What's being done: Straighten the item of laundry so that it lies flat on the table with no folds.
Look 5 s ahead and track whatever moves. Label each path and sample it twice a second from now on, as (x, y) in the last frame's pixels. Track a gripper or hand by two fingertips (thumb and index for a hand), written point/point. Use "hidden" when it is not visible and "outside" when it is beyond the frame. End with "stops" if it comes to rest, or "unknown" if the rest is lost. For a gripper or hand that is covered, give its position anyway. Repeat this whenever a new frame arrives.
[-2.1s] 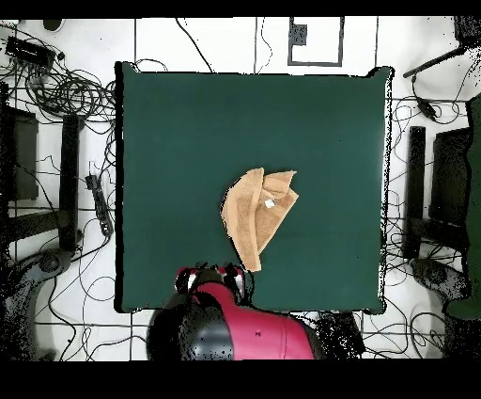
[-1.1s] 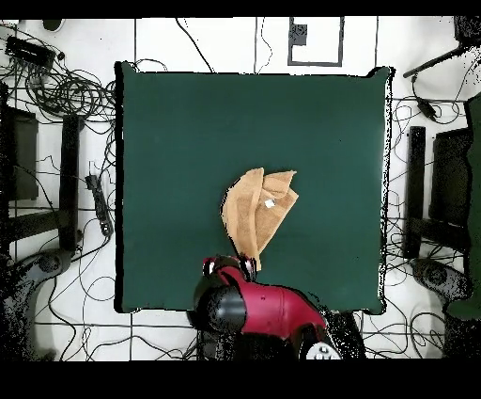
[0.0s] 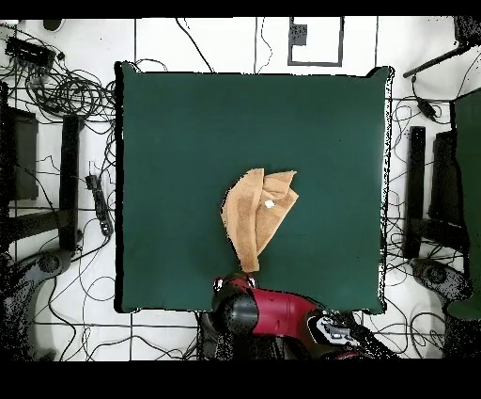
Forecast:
tan towel: (256, 212) (256, 212) (256, 212) (256, 212) (256, 212) (256, 214) (255, 214) (255, 213) (256, 212) (260, 209) (272, 212)
human hand: outside outside outside outside outside outside outside (39, 37)/(33, 43) (42, 35)/(36, 40) (34, 27)/(31, 32) outside
gripper: (226, 279)/(240, 278) (233, 283)/(249, 282) (239, 270)/(254, 269) (242, 249)/(257, 248) (240, 246)/(254, 245) (238, 245)/(252, 245) (238, 246)/(252, 245) (244, 245)/(244, 245) (247, 244)/(247, 244) (261, 241)/(261, 241) (279, 243)/(279, 243)

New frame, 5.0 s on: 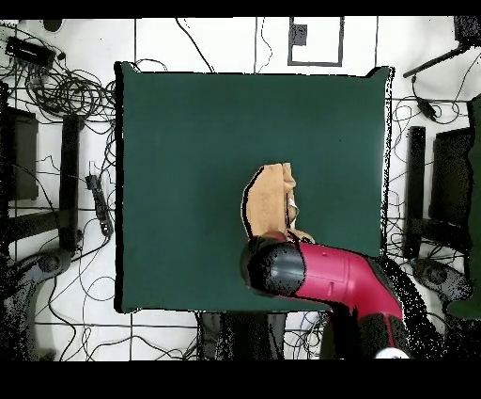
tan towel: (272, 212) (308, 217) (350, 228) (380, 216) (379, 204) (362, 193) (363, 200) (342, 205) (303, 211) (289, 216) (281, 221)
gripper: (275, 242)/(275, 242) (312, 247)/(313, 247) (357, 252)/(358, 252) (398, 243)/(399, 243) (397, 233)/(398, 233) (375, 218)/(375, 218) (376, 222)/(377, 222) (353, 225)/(354, 225) (300, 229)/(300, 229) (269, 239)/(270, 239) (264, 244)/(265, 244)

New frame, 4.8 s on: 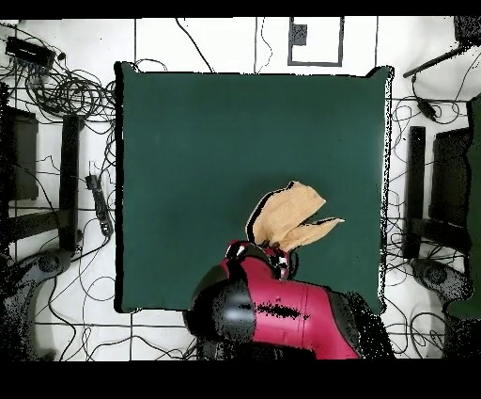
tan towel: (289, 220) (265, 223) (256, 223) (243, 216) stops
gripper: (270, 242)/(271, 243) (242, 241)/(243, 241) (238, 240)/(238, 240) (246, 230)/(262, 237) (244, 213)/(259, 220) (227, 197)/(242, 205) (229, 185)/(245, 193) (254, 170)/(272, 177) (256, 159)/(276, 164) (236, 146)/(257, 146) (240, 150)/(258, 142)

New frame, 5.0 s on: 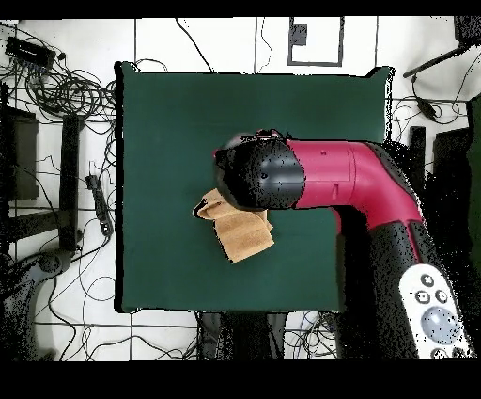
gripper: (240, 150)/(258, 142) (238, 156)/(255, 146) (233, 155)/(249, 145) (223, 155)/(239, 144) (224, 155)/(240, 144) (225, 154)/(240, 143) (229, 150)/(244, 139) (223, 144)/(238, 133) (206, 140)/(219, 129) (231, 149)/(247, 142) (266, 155)/(284, 156)

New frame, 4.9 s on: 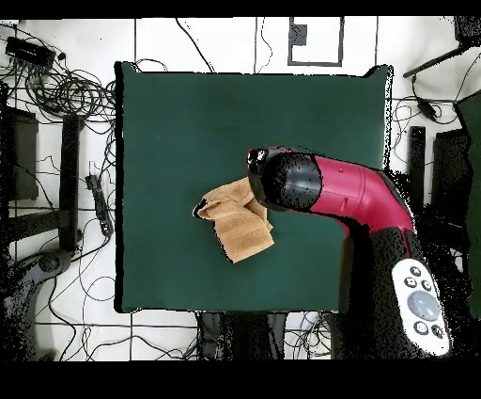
gripper: (266, 155)/(284, 156) (260, 160)/(275, 168) (249, 171)/(262, 182) (252, 175)/(264, 185) (247, 176)/(259, 186) (235, 178)/(249, 188) (248, 169)/(261, 180) (260, 176)/(271, 186) (249, 180)/(261, 190) (244, 180)/(256, 190) (251, 182)/(263, 192)

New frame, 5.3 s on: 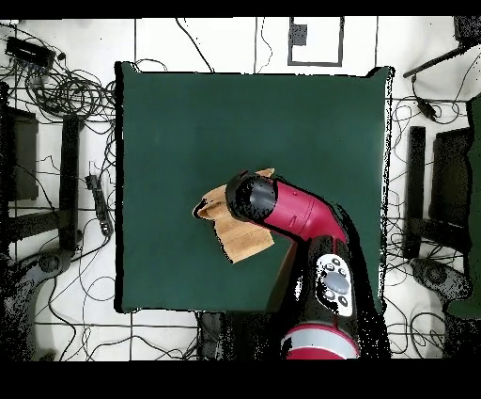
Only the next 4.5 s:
gripper: (252, 184)/(263, 194) (250, 183)/(261, 193) (250, 180)/(261, 191) (249, 183)/(260, 193) (241, 185)/(252, 195) (235, 177)/(246, 186) (236, 172)/(247, 181) (241, 165)/(252, 175) (243, 159)/(254, 169) (246, 160)/(258, 170)

